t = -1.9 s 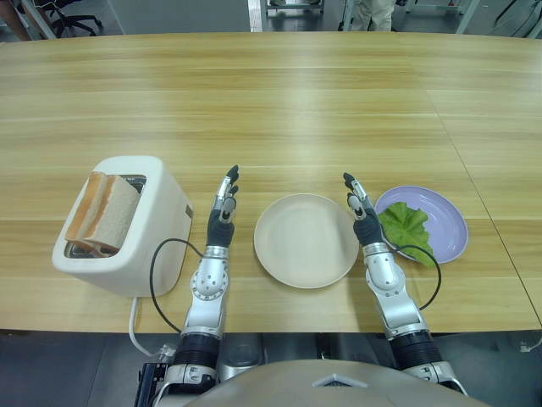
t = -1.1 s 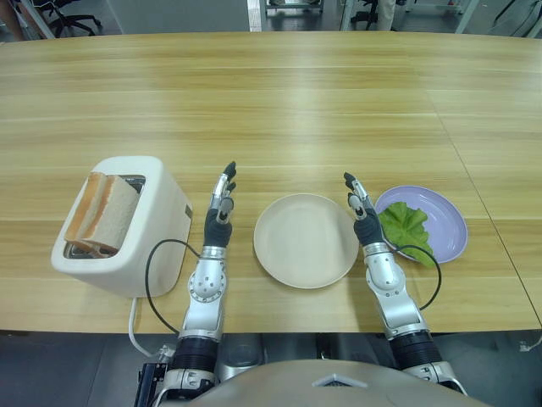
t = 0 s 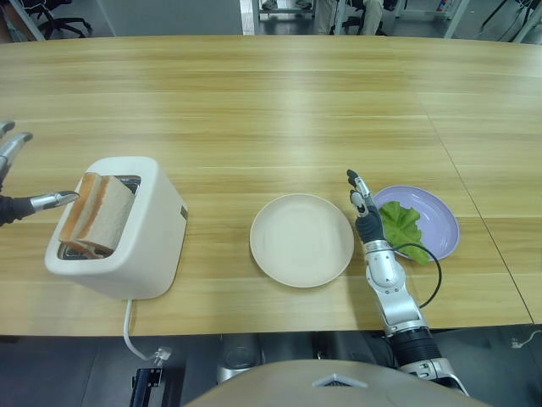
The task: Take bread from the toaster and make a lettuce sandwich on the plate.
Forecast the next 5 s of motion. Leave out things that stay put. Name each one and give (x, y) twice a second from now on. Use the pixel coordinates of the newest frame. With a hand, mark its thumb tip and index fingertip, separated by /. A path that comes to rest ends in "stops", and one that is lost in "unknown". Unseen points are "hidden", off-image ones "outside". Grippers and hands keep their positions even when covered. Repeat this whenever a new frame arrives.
white bread slice: (91, 215) (89, 216) (85, 220) (82, 225) (83, 223) (85, 221) (94, 221) (101, 209) (91, 196) (57, 140) (159, 116)
white bread slice: (109, 215) (109, 216) (114, 217) (113, 220) (114, 216) (114, 216) (119, 219) (127, 219) (120, 216) (117, 216) (121, 213)
white toaster: (120, 229) (120, 229) (120, 230) (118, 232) (119, 231) (120, 231) (125, 231) (130, 230) (130, 228) (129, 229) (132, 226)
left robot hand: (78, 196)/(32, 136) (89, 207)/(57, 148) (95, 223)/(84, 166) (96, 230)/(81, 177) (96, 220)/(69, 174) (99, 220)/(75, 186) (105, 220)/(87, 191) (113, 205)/(90, 185) (100, 194)/(73, 173) (57, 140)/(21, 114) (151, 110)/(121, 84)
right robot hand: (353, 193)/(349, 170) (352, 190)/(347, 167) (353, 190)/(348, 167) (353, 190)/(348, 167) (353, 190)/(349, 166) (353, 191)/(349, 168) (353, 191)/(349, 168) (353, 192)/(349, 169) (353, 191)/(349, 168) (354, 190)/(350, 167) (364, 182)/(361, 157)

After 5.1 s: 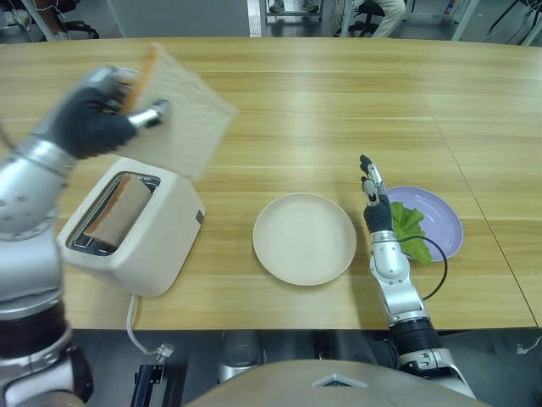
white bread slice: (175, 114) (289, 201) (307, 242) (316, 246) stops
green lettuce leaf: (402, 229) (403, 228) (410, 232) (407, 231) (406, 230) (407, 226) (414, 223) (416, 205) (393, 191) (336, 217) (312, 244)
purple plate: (417, 224) (418, 221) (424, 226) (423, 225) (422, 224) (422, 219) (429, 213) stops
left robot hand: (166, 106)/(138, 81) (290, 187)/(278, 170) (308, 225)/(298, 212) (321, 222)/(319, 211) (320, 215)/(319, 194) (301, 210)/(302, 189) (297, 208)/(300, 187) (297, 207)/(300, 183) (286, 187)/(288, 158) (223, 152)/(218, 106) (146, 162)/(127, 114)
right robot hand: (366, 181)/(362, 156) (418, 153)/(418, 118) (395, 221)/(405, 173) (399, 241)/(402, 193) (402, 242)/(408, 199) (400, 238)/(410, 208) (413, 232)/(412, 211) (415, 217)/(413, 194) (393, 205)/(388, 181) (340, 228)/(329, 207) (320, 260)/(305, 229)

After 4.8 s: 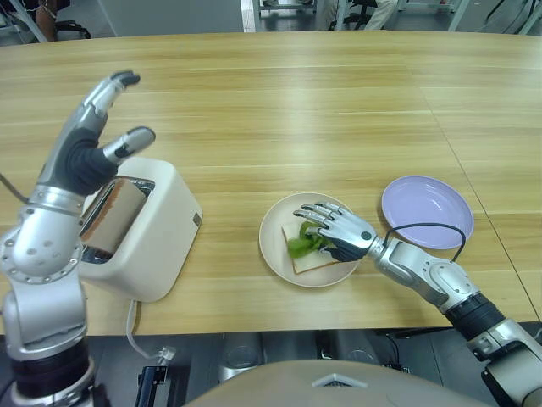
white bread slice: (116, 218) (113, 219) (118, 217) (126, 209) (110, 194) (91, 145) (185, 146) (276, 194) (313, 241) (317, 247) (317, 247)
white toaster: (129, 230) (127, 231) (130, 230) (135, 228) (134, 229) (134, 228) (136, 227) stops
left robot hand: (153, 134)/(139, 78) (135, 203)/(108, 167) (140, 225)/(110, 191) (130, 211)/(116, 187) (103, 186)/(88, 161) (73, 138)/(57, 109) (168, 137)/(161, 111) (265, 178)/(265, 160) (306, 221)/(307, 209) (324, 201)/(320, 194) (307, 144)/(304, 120)
right robot hand: (321, 250)/(307, 231) (318, 276)/(302, 226) (320, 257)/(303, 200) (328, 246)/(316, 187) (330, 243)/(320, 182) (333, 238)/(325, 176) (357, 210)/(361, 142) (370, 193)/(383, 120) (367, 192)/(379, 117) (362, 196)/(374, 120) (364, 222)/(363, 163)

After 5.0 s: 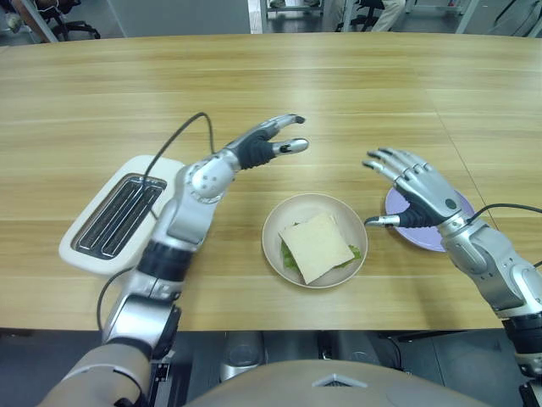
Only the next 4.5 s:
white bread slice: (318, 244) (320, 246) (320, 247) (318, 247) (312, 220) (306, 188) (303, 169) (303, 163) stops
white bread slice: (317, 247) (318, 248) (318, 250) (316, 250) (310, 220) (304, 187) (300, 167) (300, 160) stops
green lettuce leaf: (317, 249) (318, 251) (319, 252) (317, 253) (311, 224) (305, 192) (302, 172) (302, 166) stops
beige plate: (315, 241) (317, 242) (317, 244) (315, 244) (309, 217) (303, 185) (299, 167) (299, 160) stops
left robot hand: (307, 144)/(304, 120) (250, 258)/(253, 245) (230, 321)/(237, 316) (267, 311)/(272, 306) (278, 273)/(281, 268) (277, 234)/(279, 228) (274, 213)/(275, 206) (271, 215)/(269, 205) (261, 216)/(258, 204) (253, 212)/(252, 201)
right robot hand: (364, 222)/(363, 163) (382, 267)/(374, 240) (383, 298)/(373, 291) (360, 309)/(351, 303) (339, 276)/(334, 269) (324, 236)/(321, 229) (320, 212)/(319, 205) (311, 222)/(314, 201) (299, 236)/(303, 204) (292, 239)/(296, 206)

